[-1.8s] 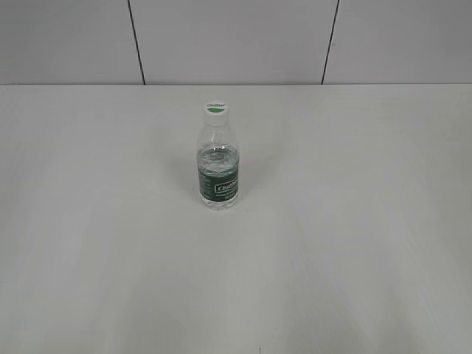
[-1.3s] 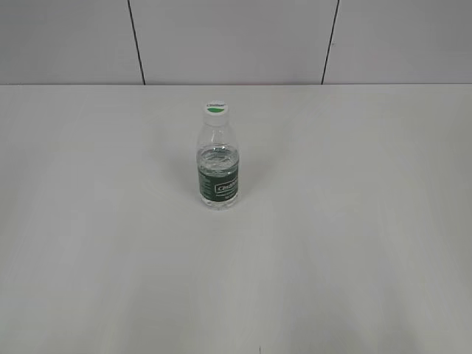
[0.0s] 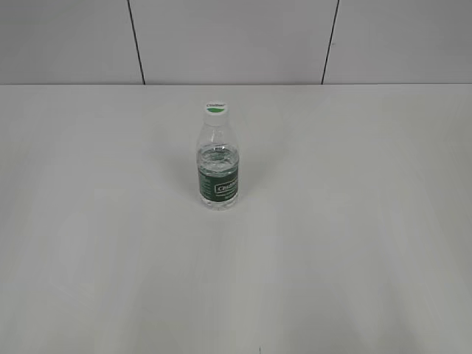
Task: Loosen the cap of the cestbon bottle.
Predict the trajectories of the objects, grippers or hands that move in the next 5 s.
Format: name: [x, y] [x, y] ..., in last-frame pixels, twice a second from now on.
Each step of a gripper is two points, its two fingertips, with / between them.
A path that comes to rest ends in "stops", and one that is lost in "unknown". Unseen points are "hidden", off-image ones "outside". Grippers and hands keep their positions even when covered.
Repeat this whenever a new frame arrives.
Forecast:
robot's left gripper: outside outside outside outside [57, 87]/[86, 89] [134, 143]/[152, 154] [161, 170]/[174, 186] [163, 160]/[176, 176] [161, 158]/[175, 172] [159, 157]/[177, 176] [175, 152]/[188, 174]

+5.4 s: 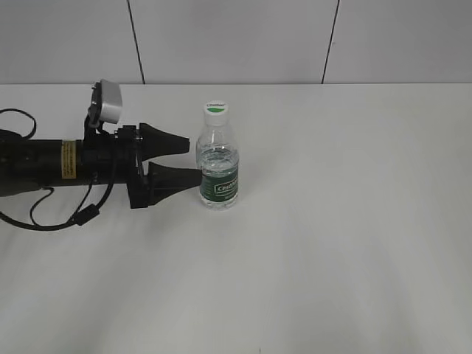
clear water bottle with green label: [218, 159] [218, 159] [218, 159] [218, 159] [218, 159] [218, 159] [218, 160] [219, 162] [220, 162] [221, 162] [229, 166]
robot's left gripper: [194, 150]/[202, 173] [198, 161]/[202, 186] [196, 153]/[203, 176] [208, 155]/[217, 176] [219, 158]/[232, 179] [228, 156]/[239, 176] [234, 164]/[241, 182] [234, 165]/[242, 184] [236, 165]/[242, 181] [237, 167]/[243, 183] [239, 168]/[245, 186]

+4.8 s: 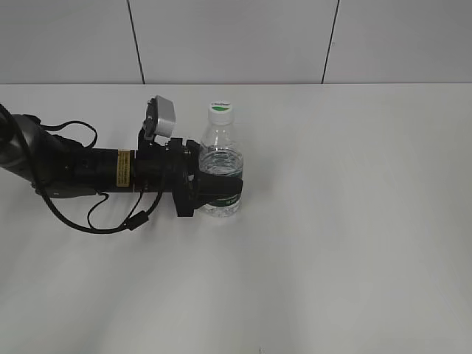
clear water bottle with green label: [221, 162] [238, 169] [240, 167] [240, 167] [239, 163] [239, 161] stops
robot's left gripper: [237, 167]/[242, 183] [253, 174]/[258, 193] [255, 170]/[262, 189] [255, 169]/[261, 189] [253, 165]/[260, 184] stops
robot's right gripper: outside outside [396, 56]/[436, 60] [298, 70]/[335, 72] [265, 77]/[301, 82] [238, 98]/[274, 104] [229, 112]/[264, 117] [224, 116]/[259, 120] [222, 111]/[257, 113] [222, 114]/[252, 116] [224, 117]/[253, 117]

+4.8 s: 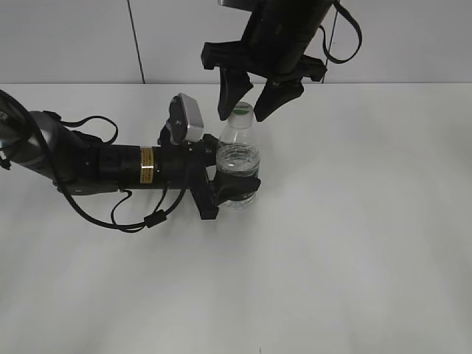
robot's right gripper: [222, 117]/[252, 117] [228, 118]/[249, 118] [231, 122]/[249, 117] [237, 125]/[248, 114] [243, 126]/[244, 111] [248, 127]/[242, 110] [251, 128]/[236, 112] [251, 128]/[234, 113] [252, 127]/[233, 113] [247, 133]/[220, 108] [250, 127]/[227, 98]

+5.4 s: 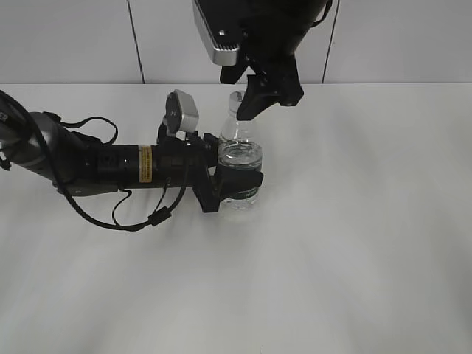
robot's right gripper: [241, 116]/[225, 84] [242, 106]/[235, 74] [226, 60]/[253, 46] [246, 70]/[285, 73] [221, 75]/[259, 83] [217, 94]/[254, 100] [215, 92]/[251, 98] [215, 98]/[251, 103] [219, 83]/[257, 89] [216, 90]/[253, 96] [219, 96]/[255, 100]

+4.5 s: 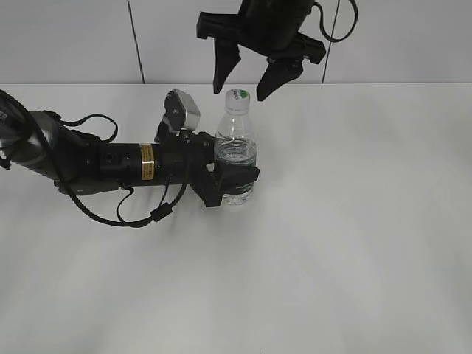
robot's right gripper: [217, 91]/[254, 96] [219, 96]/[256, 100] [221, 101]/[255, 104] [225, 102]/[247, 104] [226, 107]/[242, 100] [230, 110]/[237, 97] [237, 112]/[233, 95] [242, 111]/[229, 95] [240, 112]/[227, 95] [240, 114]/[224, 93] [239, 117]/[221, 90]

